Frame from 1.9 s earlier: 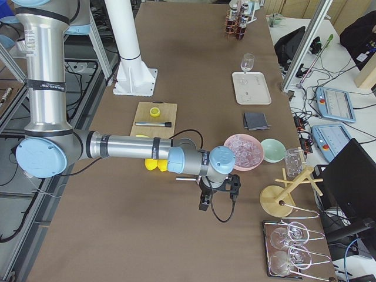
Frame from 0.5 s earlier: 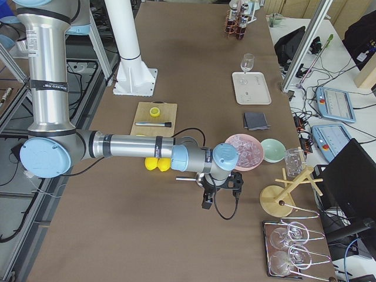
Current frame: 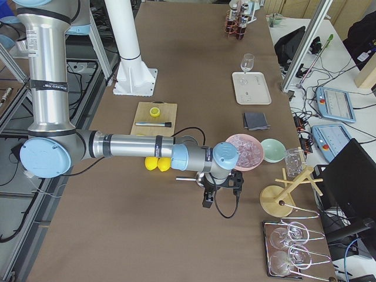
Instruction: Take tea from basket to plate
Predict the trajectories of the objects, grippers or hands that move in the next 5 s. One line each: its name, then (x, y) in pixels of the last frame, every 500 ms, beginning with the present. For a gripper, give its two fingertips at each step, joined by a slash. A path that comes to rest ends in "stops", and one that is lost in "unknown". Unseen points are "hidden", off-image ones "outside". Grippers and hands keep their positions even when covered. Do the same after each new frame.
tea bottle with white cap: (232, 19) (232, 19) (232, 19) (232, 19) (232, 19) (232, 19) (232, 19) (232, 19) (232, 19) (229, 18) (223, 15)
tea bottle with white cap: (243, 15) (243, 15) (243, 15) (243, 15) (243, 15) (243, 15) (243, 15) (243, 15) (243, 15) (240, 14) (234, 11)
copper wire basket: (237, 21) (237, 21) (237, 21) (237, 21) (237, 21) (237, 21) (237, 21) (237, 21) (237, 21) (234, 20) (229, 17)
robot's left gripper: outside/(222, 1) outside outside outside outside outside outside outside outside outside outside

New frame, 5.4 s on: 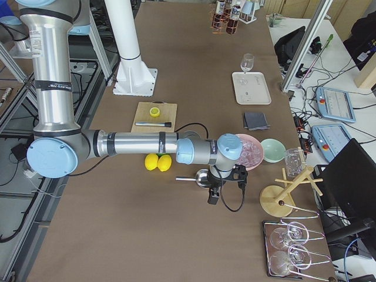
tea bottle with white cap: (234, 18) (211, 43) (200, 59) (195, 71) (195, 75) (196, 78) stops
tea bottle with white cap: (219, 12) (197, 35) (186, 51) (182, 63) (181, 67) stops
tea bottle with white cap: (230, 8) (209, 31) (199, 46) (196, 57) (196, 61) stops
copper wire basket: (225, 15) (202, 38) (192, 53) (187, 64) (187, 69) stops
robot's left gripper: outside (201, 9)/(204, 9) (193, 27)/(197, 28) (188, 38)/(192, 38) (187, 42)/(191, 42) (187, 43)/(191, 43) (187, 44)/(190, 44) (187, 43)/(191, 44) stops
robot's right gripper: (210, 183)/(210, 202) (211, 182)/(211, 200) (211, 175)/(213, 193) (210, 173)/(212, 190) (212, 168)/(214, 185) (212, 168)/(214, 186) (214, 168)/(216, 185) (220, 169)/(218, 188) (220, 173)/(218, 192) (222, 172)/(220, 191) (229, 159)/(231, 178)

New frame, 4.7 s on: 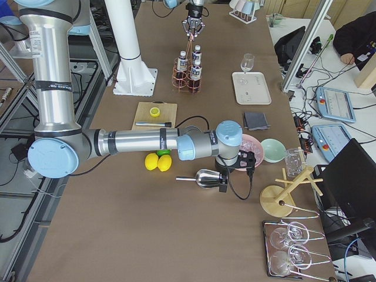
robot's right gripper: (226, 169)/(225, 188) (230, 149)/(233, 167) (225, 120)/(232, 136) (216, 84)/(224, 98) (200, 59)/(209, 72) (193, 56)/(203, 67) (194, 62)/(205, 70) (194, 63)/(205, 71) (196, 61)/(207, 68) (201, 62)/(207, 66) (202, 63)/(207, 66)

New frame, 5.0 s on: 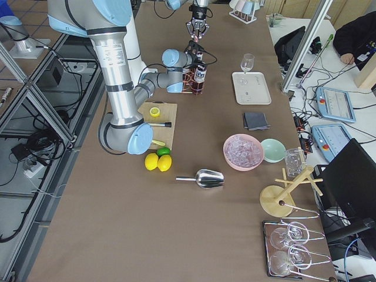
tea bottle with white cap: (199, 78) (202, 74) (206, 69) (209, 65) (219, 65) (230, 66) (244, 72) (259, 79) (261, 82) (260, 83) (257, 84)
tea bottle with white cap: (185, 69) hidden hidden hidden hidden hidden hidden (213, 23) (216, 17) (220, 9) (230, 9)
tea bottle with white cap: (197, 62) (198, 61) (198, 61) (198, 61) hidden hidden hidden (226, 23) (229, 17) (233, 9) (242, 9)
copper wire basket: (190, 72) (192, 71) (194, 71) (196, 71) (197, 67) (200, 62) (207, 47) (214, 32) (219, 22) (222, 15) (233, 13)
robot's left gripper: (193, 44)/(197, 44) (194, 44)/(197, 44) (195, 43)/(198, 44) (195, 43)/(199, 43) (198, 40)/(201, 40) (204, 31)/(207, 31) outside outside outside outside outside
robot's right gripper: (202, 63)/(207, 66) (202, 63)/(206, 65) (204, 59)/(208, 61) (211, 50)/(215, 54) (221, 42)/(225, 45) (234, 46)/(238, 50) (253, 56)/(257, 60) (268, 64)/(272, 67) (266, 65)/(269, 69) (264, 68)/(267, 71) (260, 69)/(262, 72)

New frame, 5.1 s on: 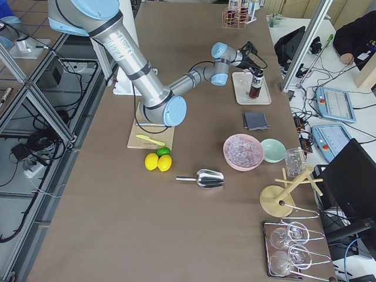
tea bottle with white cap: (231, 9) (234, 6) (237, 12) (240, 18) (242, 23) (243, 27) stops
tea bottle with white cap: (243, 9) (244, 8) (247, 12) (249, 16) (252, 20) (255, 24) stops
copper wire basket: (236, 12) (240, 11) (242, 16) (244, 22) (245, 27) (245, 31) stops
robot's left gripper: outside outside outside outside outside outside outside outside outside outside outside/(220, 3)
robot's right gripper: (259, 69)/(261, 72) (257, 70)/(259, 73) (255, 67)/(259, 74) (257, 62)/(264, 72) (261, 73)/(269, 85) (255, 98)/(261, 113) (244, 121)/(249, 137) (239, 142)/(244, 158) (232, 155)/(235, 173) (225, 169)/(226, 188) (220, 174)/(220, 194)

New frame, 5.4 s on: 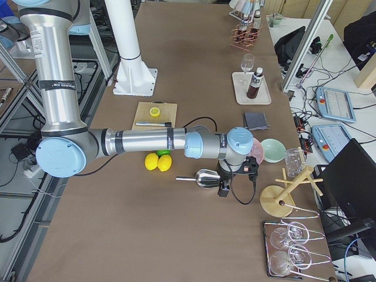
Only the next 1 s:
robot's left gripper: outside/(217, 4) outside/(213, 4) outside/(208, 3)

